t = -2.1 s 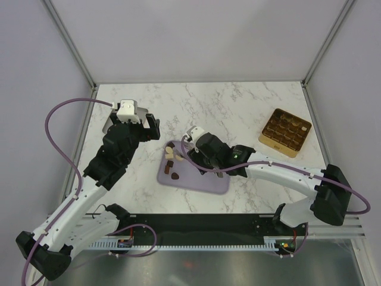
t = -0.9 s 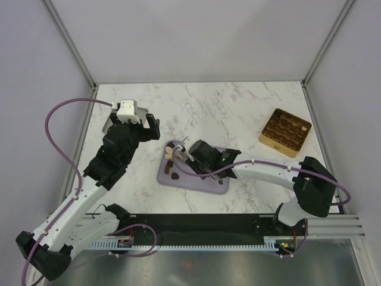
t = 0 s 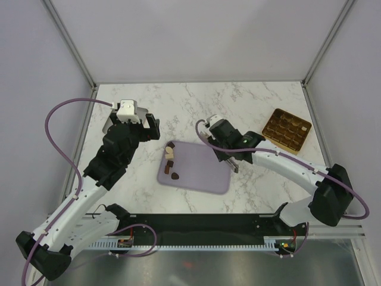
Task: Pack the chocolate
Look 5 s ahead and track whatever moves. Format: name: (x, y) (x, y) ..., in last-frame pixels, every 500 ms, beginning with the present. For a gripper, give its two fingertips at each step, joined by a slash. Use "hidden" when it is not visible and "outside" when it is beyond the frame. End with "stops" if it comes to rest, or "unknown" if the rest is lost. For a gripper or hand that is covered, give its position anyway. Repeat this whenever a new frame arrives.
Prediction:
metal tongs: (220, 152) (245, 144) (270, 136) (280, 132) (280, 130) (251, 134) (210, 159) (195, 179) (194, 185) (201, 180) (222, 158)
white oval chocolate: (205, 136) hidden hidden hidden hidden (282, 125) stops
robot's right gripper: (218, 154)/(223, 151) (267, 127)/(273, 128) (280, 130)/(286, 132) (278, 132)/(285, 134) (278, 133)/(286, 135) (253, 129)/(262, 129) (200, 166)/(207, 160) (192, 185)/(198, 177) (191, 191)/(196, 183) (196, 188)/(200, 182) (216, 164)/(221, 160)

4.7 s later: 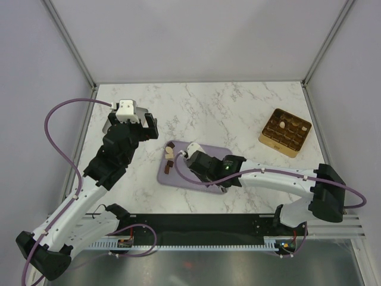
metal tongs: (205, 176) (241, 145) (281, 131) (288, 131) (287, 134) (287, 134) (287, 133) (271, 133) (233, 142) (206, 164) (186, 180)
robot's right gripper: (204, 178)/(209, 173) (242, 143)/(248, 141) (280, 132)/(286, 133) (287, 132)/(293, 134) (286, 135)/(292, 136) (285, 136)/(293, 138) (285, 135)/(294, 138) (271, 131)/(281, 132) (225, 147)/(234, 145) (201, 169)/(209, 164) (182, 183)/(190, 179)

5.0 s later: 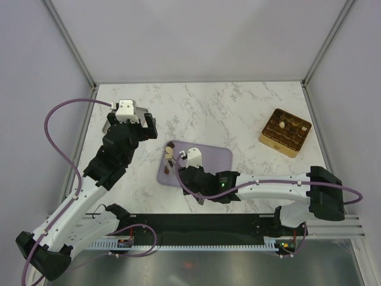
metal tongs: (185, 181) (180, 188) (181, 189) (206, 171) (259, 144) (285, 137) (295, 138) (294, 137) (292, 136) (293, 134) (265, 138)
brown rectangular chocolate: (167, 170) (167, 170) (170, 169) (186, 159) hidden hidden hidden hidden hidden hidden hidden
robot's left gripper: (131, 118)/(154, 118) (131, 118)/(154, 118) (131, 118)/(154, 118) (131, 118)/(154, 118) (132, 118)/(155, 119) (138, 119)/(160, 121) stops
robot's right gripper: (181, 183)/(189, 179) (175, 190)/(184, 187) (181, 190)/(186, 188) (204, 168)/(210, 167) (256, 141)/(261, 142) (290, 142)/(295, 144) (294, 144)/(299, 147) (293, 141)/(299, 144) (292, 141)/(298, 144) (290, 138)/(298, 142) (270, 132)/(277, 134)

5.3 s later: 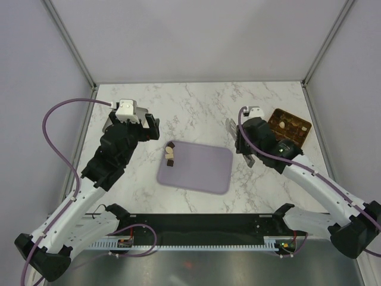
metal tongs: (240, 143) (199, 169) (185, 176) (185, 178) (185, 179) (193, 175) (224, 160) (267, 139) (275, 136) (277, 135) (277, 133)
robot's right gripper: (236, 144)/(243, 143) (195, 171)/(202, 166) (185, 179)/(192, 173) (183, 182)/(190, 176) (182, 182)/(188, 176) (190, 179)/(195, 174) (218, 160)/(224, 158) (269, 139)/(275, 141) stops

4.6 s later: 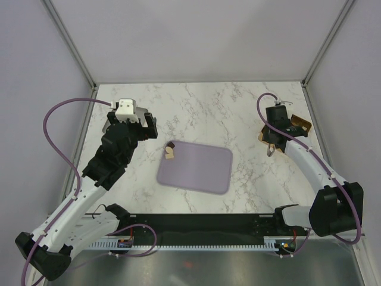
metal tongs: (277, 135) (277, 133) (260, 139) (230, 151) (201, 162) (192, 167) (191, 167) (194, 165) (220, 149) (265, 135) (280, 136)
white rectangular chocolate: (169, 156) (169, 156) (169, 156) (169, 156) (169, 156) (169, 156) (170, 155) (175, 151) (208, 131) hidden hidden
robot's right gripper: (268, 137)/(277, 139) (268, 136)/(277, 138) (267, 131)/(276, 133) (225, 140)/(233, 138) (195, 167)/(202, 160) (188, 176)/(196, 169) (188, 172)/(194, 166) (192, 168)/(197, 163) (213, 154)/(218, 151) (268, 135)/(274, 135) (276, 137)/(283, 138)

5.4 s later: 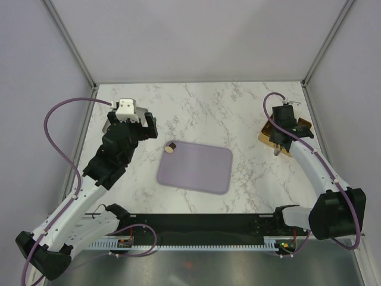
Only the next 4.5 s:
metal tongs: (280, 137) (280, 137) (250, 135) (213, 149) (191, 162) (189, 167) (186, 166) (186, 166) (190, 165) (222, 150)
white round chocolate: (169, 150) (169, 150) (169, 150) (169, 150) (169, 150) (169, 150) (168, 150) (167, 150) (172, 147) (212, 129)
robot's right gripper: (277, 138)/(284, 140) (275, 138)/(283, 140) (247, 136)/(255, 136) (205, 151)/(212, 148) (189, 165)/(195, 160) (186, 170)/(193, 164) (185, 170)/(191, 165) (184, 169)/(189, 165) (188, 167)/(193, 164) (218, 152)/(224, 150)

